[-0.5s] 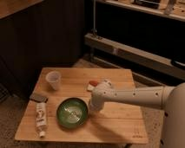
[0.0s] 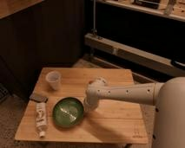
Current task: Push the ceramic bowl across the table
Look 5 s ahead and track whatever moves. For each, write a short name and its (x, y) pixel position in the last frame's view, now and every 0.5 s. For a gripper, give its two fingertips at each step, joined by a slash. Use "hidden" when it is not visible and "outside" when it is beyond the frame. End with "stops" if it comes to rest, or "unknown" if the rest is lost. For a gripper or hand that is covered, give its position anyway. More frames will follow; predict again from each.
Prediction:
green ceramic bowl: (68, 112) (66, 112) (63, 112) (62, 112) (61, 112) (59, 112) (57, 112) (55, 112) (54, 112) (51, 112) (49, 112)
plastic bottle with white label: (41, 119) (41, 119) (41, 119) (41, 119) (40, 119) (37, 120) (36, 121) (34, 121) (33, 122) (31, 123) (29, 124)
robot's right gripper: (87, 111)/(85, 111) (86, 111)/(85, 111) (82, 110)/(81, 110) (81, 110)/(79, 110) (80, 110)/(78, 110) (77, 109)/(76, 109) (76, 109)/(75, 109) (75, 108)/(73, 108) (73, 108)/(72, 108) (70, 108)/(69, 108) (69, 108)/(68, 108)

